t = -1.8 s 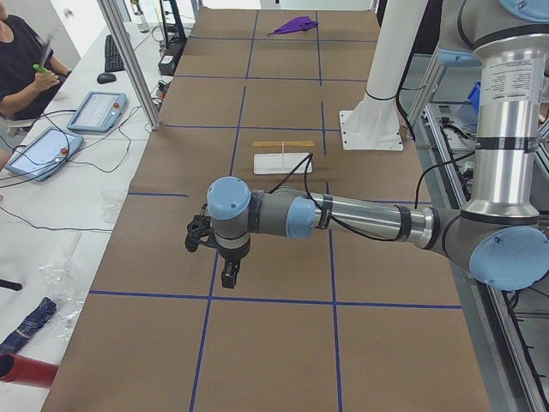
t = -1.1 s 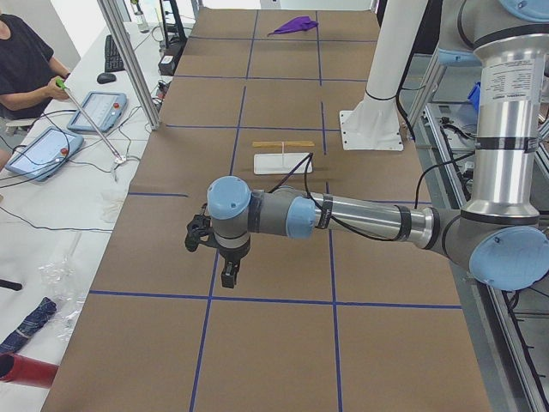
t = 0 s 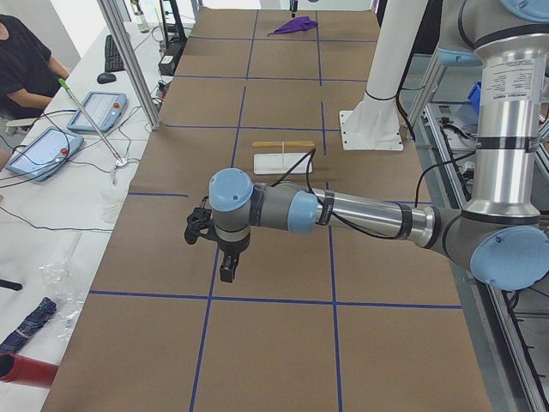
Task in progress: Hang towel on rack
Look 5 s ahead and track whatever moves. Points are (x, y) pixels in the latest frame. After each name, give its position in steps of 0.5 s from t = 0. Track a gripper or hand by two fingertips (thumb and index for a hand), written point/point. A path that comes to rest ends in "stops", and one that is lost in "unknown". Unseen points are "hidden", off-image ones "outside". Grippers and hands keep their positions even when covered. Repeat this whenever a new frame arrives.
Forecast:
purple towel: (295, 25) (295, 25) (295, 25) (295, 25) (294, 25) (292, 26) (290, 27) (275, 19) (257, 14) (234, 16) (224, 24)
robot's left gripper: (230, 277)/(239, 247) (230, 276)/(239, 246) (232, 276)/(240, 246) (234, 277)/(243, 247) (234, 277)/(243, 247) (234, 277)/(242, 247) (233, 275)/(242, 245) (229, 268)/(239, 239) (216, 259)/(229, 231) (204, 247)/(217, 219) (203, 213)/(211, 186)
robot's right gripper: (293, 18)/(291, 11) (305, 23)/(301, 16) (308, 25)/(302, 18) (309, 27)/(304, 20) (308, 27)/(303, 21) (304, 27)/(301, 24) (301, 26)/(300, 25) (288, 15)/(287, 15) outside (233, 1)/(232, 0) (224, 17)/(224, 16)

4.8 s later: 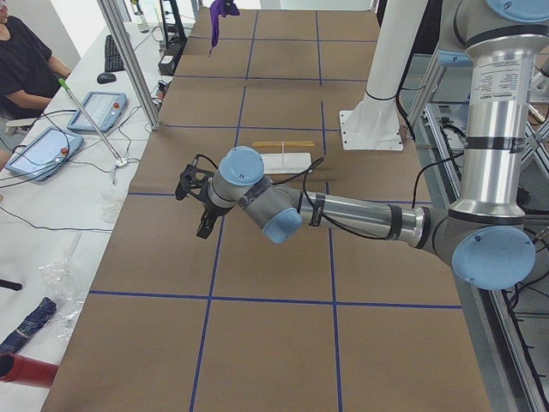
purple towel: (220, 17) (230, 34) (240, 51) (246, 59) (247, 60) (248, 60) (248, 61) (248, 61) (248, 61) (249, 65) (253, 82)
robot's left gripper: (201, 230)/(211, 203) (211, 193)/(214, 165) (224, 150)/(218, 125) (242, 118)/(231, 97) (246, 99)/(231, 82) (248, 91)/(232, 76) (252, 87)/(236, 72) (252, 86)/(235, 71) (252, 86)/(236, 72) (245, 81)/(243, 79) (245, 79)/(245, 78)
robot's right gripper: (226, 10)/(225, 9) (228, 28)/(228, 28) (245, 48)/(244, 47) (252, 57)/(251, 57) (251, 56)/(250, 55) (253, 56)/(252, 56) stops

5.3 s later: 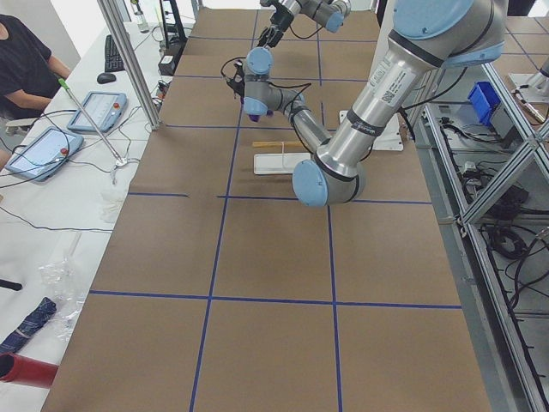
purple towel: (256, 94) (256, 94) (257, 94) (259, 89) (270, 91) (280, 102) (288, 116) (288, 128) (286, 137) (284, 145) (282, 151)
robot's left gripper: (246, 77)/(245, 77) (246, 77)/(246, 76) (248, 66)/(248, 65) (251, 52)/(250, 52) (262, 61)/(262, 61) (270, 75)/(270, 75) (281, 96)/(281, 96) (284, 111)/(284, 111) (275, 126)/(274, 125) (271, 146)/(270, 144) (275, 157)/(267, 144)
robot's right gripper: (261, 55)/(255, 52) (269, 49)/(262, 46) (271, 27)/(264, 26) (263, 14)/(260, 11) (268, 9)/(264, 0) (277, 7)/outside stops

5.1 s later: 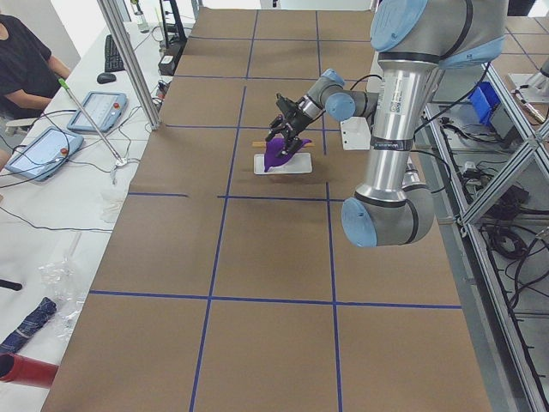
robot's left gripper: (276, 157)/(266, 142) (275, 153)/(267, 138) (279, 156)/(274, 142) (266, 161)/(268, 146) (227, 193)/(236, 175) (213, 253)/(223, 228) (228, 295)/(234, 266) (232, 302)/(240, 272) (236, 305)/(245, 275) (238, 304)/(243, 273) (238, 302)/(242, 271)

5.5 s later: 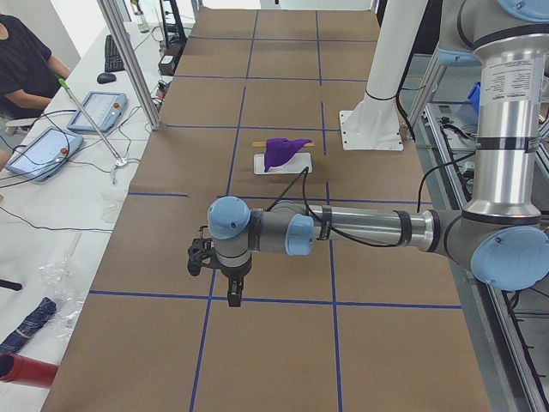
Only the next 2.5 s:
human hand on the left: (53, 98)/(57, 104) (53, 98)/(57, 104) (53, 98)/(57, 104) (52, 95)/(56, 101) (46, 83)/(52, 88) (41, 71)/(48, 76)

